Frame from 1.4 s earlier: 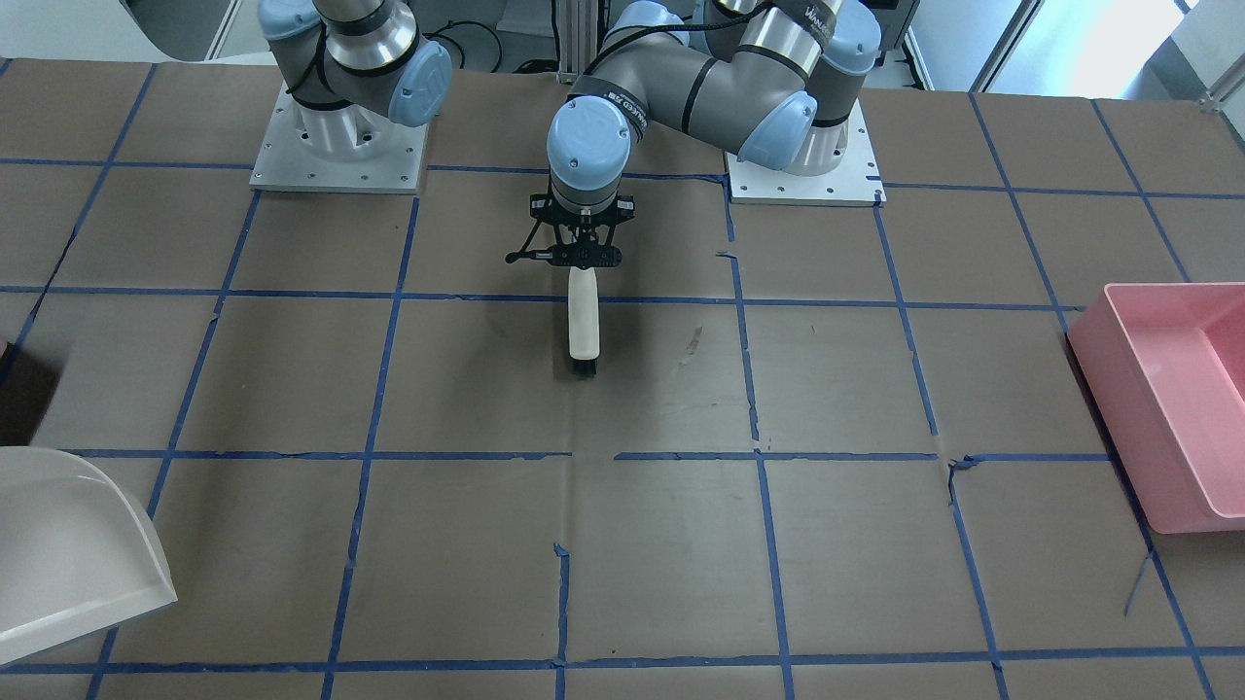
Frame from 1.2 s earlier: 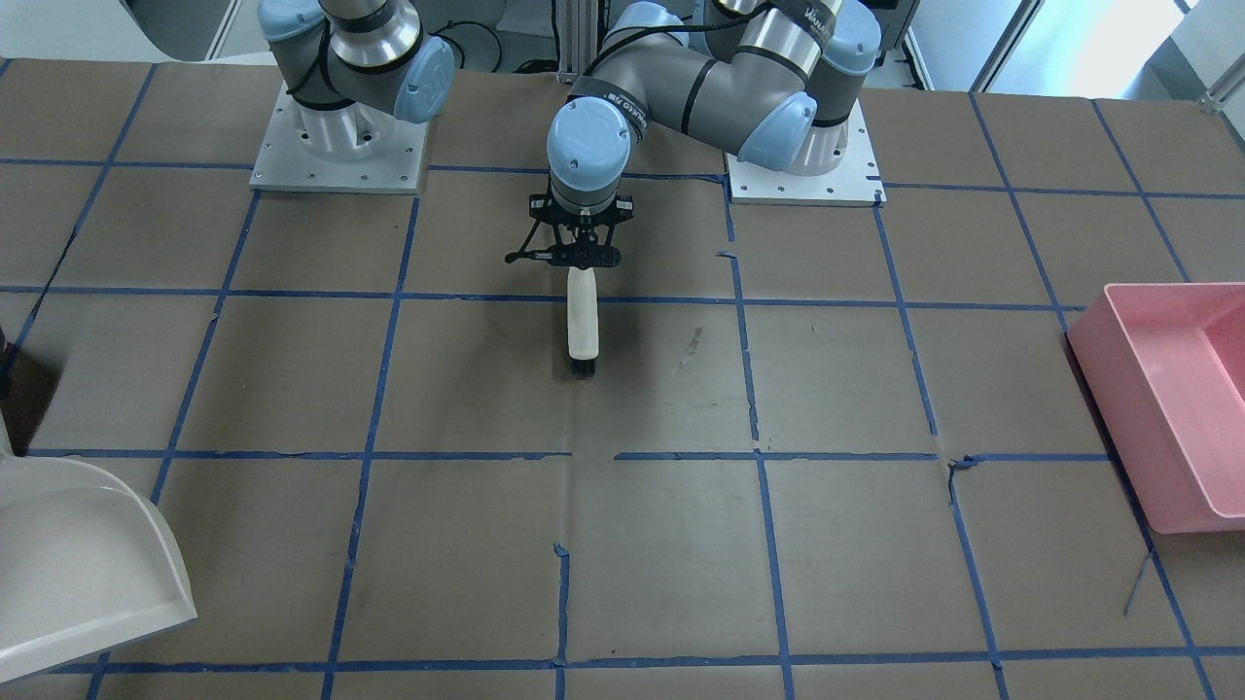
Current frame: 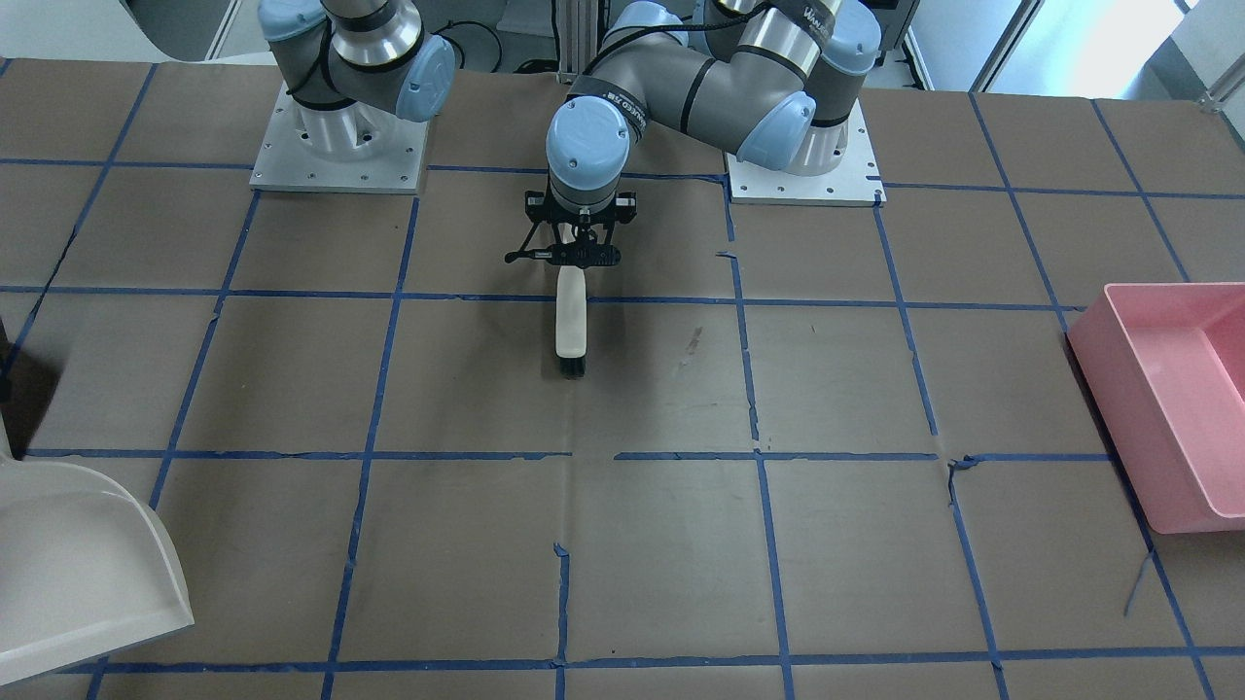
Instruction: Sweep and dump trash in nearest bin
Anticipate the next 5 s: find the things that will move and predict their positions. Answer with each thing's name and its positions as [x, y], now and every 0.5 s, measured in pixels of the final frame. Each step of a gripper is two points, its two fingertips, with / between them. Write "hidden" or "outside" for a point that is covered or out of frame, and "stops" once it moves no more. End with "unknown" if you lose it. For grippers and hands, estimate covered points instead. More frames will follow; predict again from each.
white plastic dustpan: [56, 562] [55, 563] [101, 573] [221, 583] [378, 582] [542, 578] [571, 571] [569, 564] stops
robot's left gripper: [600, 221]/[559, 221] [603, 217]/[542, 217] [593, 234]/[524, 229] [721, 294]/[641, 297] [859, 287]/[777, 301] [898, 273]/[813, 286] [936, 273]/[850, 283] [935, 261]/[848, 269] [941, 261]/[854, 271] [958, 282]/[869, 295] [924, 289]/[833, 297]
robot's right gripper: [3, 396]/outside outside [51, 402]/[11, 411] [224, 419]/[188, 424] [417, 434]/[384, 438] [560, 440]/[532, 444] [577, 440]/[551, 442] [574, 429]/[548, 431] [573, 432]/[542, 435] [571, 434]/[492, 441] [425, 349]/[328, 345]

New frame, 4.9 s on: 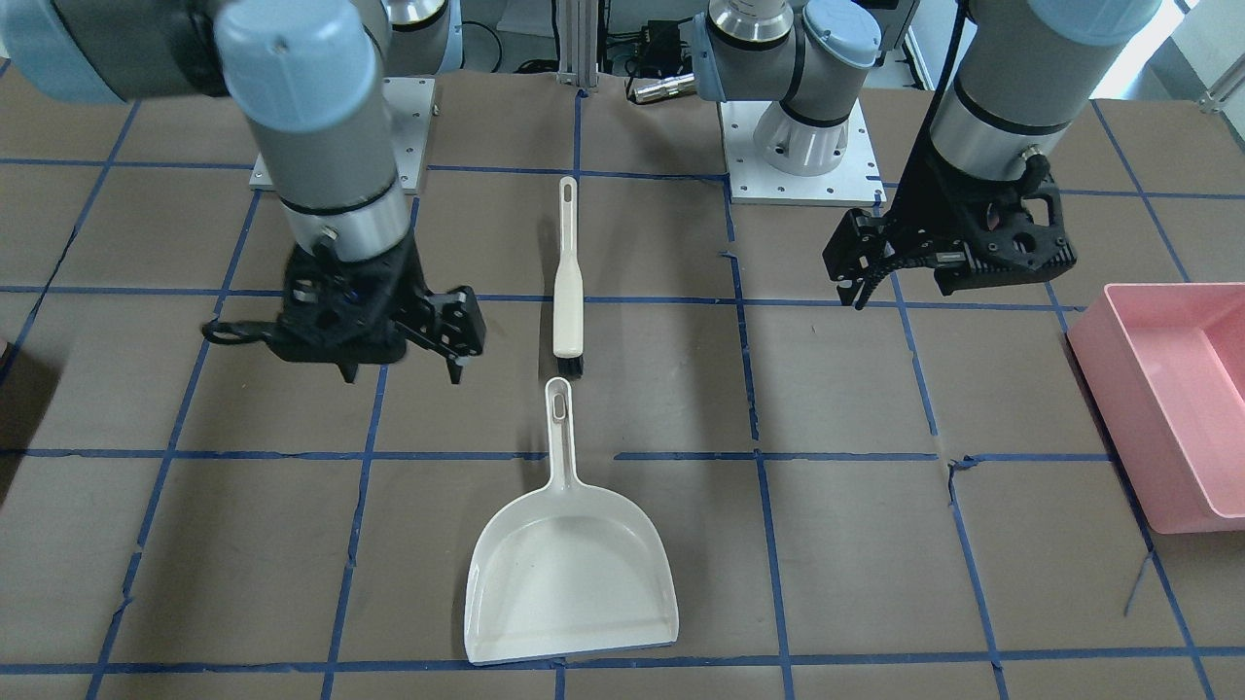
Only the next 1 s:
robot's left gripper: [936, 288]/[846, 298] [894, 290]/[803, 293] [886, 287]/[795, 289]
robot's right gripper: [460, 379]/[365, 378] [370, 261]/[271, 253] [372, 243]/[274, 235]

